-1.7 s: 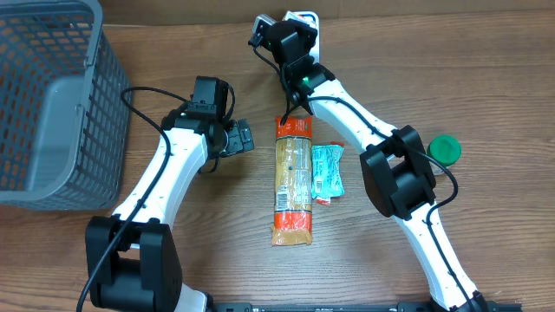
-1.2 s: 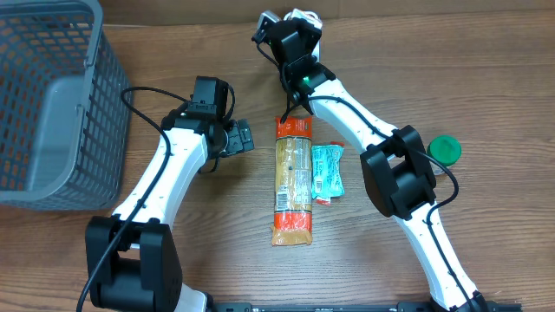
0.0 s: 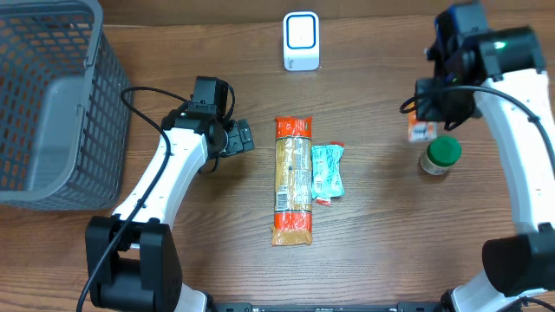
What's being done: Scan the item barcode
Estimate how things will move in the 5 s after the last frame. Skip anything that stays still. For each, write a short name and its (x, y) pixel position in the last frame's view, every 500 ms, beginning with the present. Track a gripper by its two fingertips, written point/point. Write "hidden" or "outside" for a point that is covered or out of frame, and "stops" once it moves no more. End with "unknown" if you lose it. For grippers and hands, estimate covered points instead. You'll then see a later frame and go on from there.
small orange and white packet: (421, 127) (415, 137) (409, 147) (403, 157) (410, 156) (417, 154) (417, 154) (417, 154) (417, 154) hidden hidden
teal packet: (327, 172) (327, 172) (327, 172) (327, 172) (327, 172) (327, 172) (327, 172) (327, 172) (325, 171) (335, 170) (357, 169)
robot's right gripper: (428, 117)/(429, 117) (404, 147)/(406, 147) (400, 146)/(410, 146) (386, 145)/(396, 147) (392, 156)/(402, 157) (392, 148)/(402, 149) (334, 158)/(348, 157) (330, 167)/(345, 165) (335, 172)/(335, 172) (341, 155)/(341, 155) (364, 157)/(364, 157)

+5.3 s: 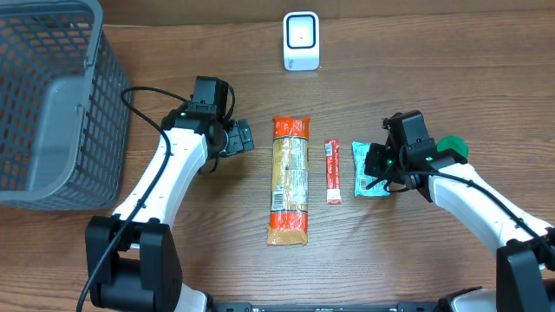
robot's right gripper: (369, 161)/(372, 162) (373, 169)/(381, 170) (367, 178)/(382, 180) (356, 174)/(369, 175) (357, 167)/(358, 167) (348, 176)/(348, 176) (339, 162)/(340, 162) (378, 157)/(389, 159) (379, 164)/(390, 165) (374, 156)/(391, 158) (377, 156)/(391, 157)

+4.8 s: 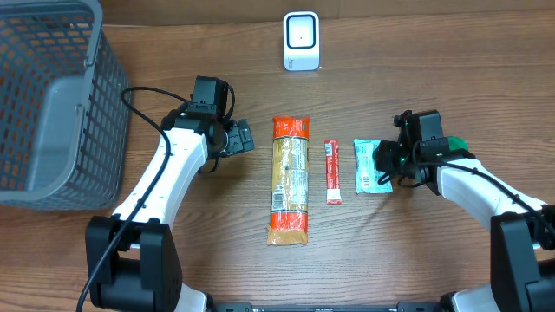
teal packet: (373, 166) (373, 166) (373, 168) (371, 171) (369, 175) (365, 173) (369, 155) (373, 123) (350, 83) (328, 43) (310, 11)
robot's right gripper: (376, 155)/(392, 157) (377, 159)/(387, 161) (380, 163)/(380, 163) (379, 165)/(379, 165) (375, 172)/(375, 172) (371, 162)/(371, 162) (371, 158)/(371, 158) (394, 105)/(394, 105) (372, 43)/(372, 43) (319, 24)/(319, 23) (298, 1)/(298, 1)

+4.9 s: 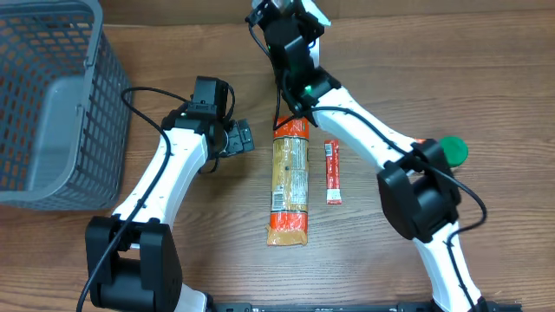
teal packet: (310, 11) (310, 10) (312, 14) (309, 17) (328, 9) (356, 1) (359, 15) (366, 83) (396, 176) stops
robot's right gripper: (299, 2)/(299, 2) outside (307, 6)/(307, 6) (305, 11)/(305, 11) (322, 3)/(322, 3) outside (358, 9)/(358, 9) (393, 119)/(393, 119) (401, 164)/(403, 163) (399, 159)/(425, 158) (347, 170)/(376, 169)

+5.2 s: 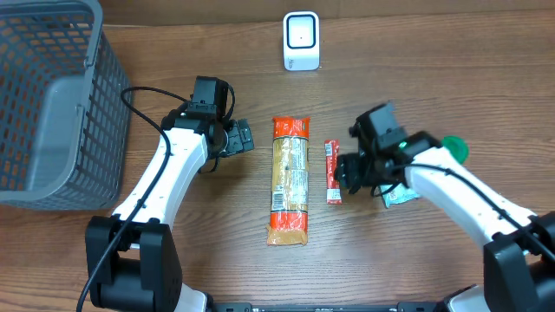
robot's right gripper: (337, 179)/(364, 176) (325, 194)/(362, 186) (325, 192)/(362, 184) (339, 191)/(358, 187) (349, 188)/(363, 185) (348, 189)/(358, 187) (341, 183)/(357, 179) (342, 182)/(355, 178) (342, 189)/(355, 185) (346, 185)/(360, 181) (341, 183)/(355, 179)

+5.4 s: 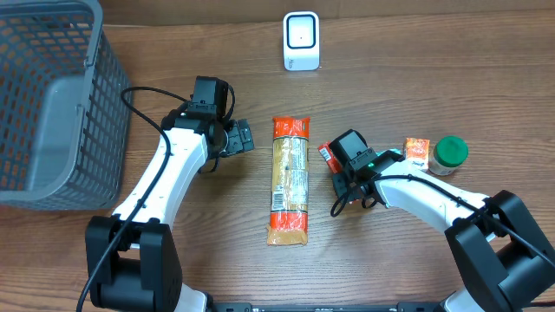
thin red stick sachet: (340, 172) (340, 172) (341, 172) (341, 157) (340, 131) (339, 106) (340, 69) (310, 21) (316, 28) (316, 34) (313, 14)
robot's right gripper: (345, 188)/(356, 184) (350, 186)/(350, 186) (351, 187)/(351, 187) (353, 189)/(353, 189) (351, 166)/(351, 166) (359, 129)/(359, 129) (358, 84)/(358, 84) (330, 32)/(330, 32) (335, 37)/(335, 37) (334, 42)/(334, 42) (332, 22)/(332, 22)

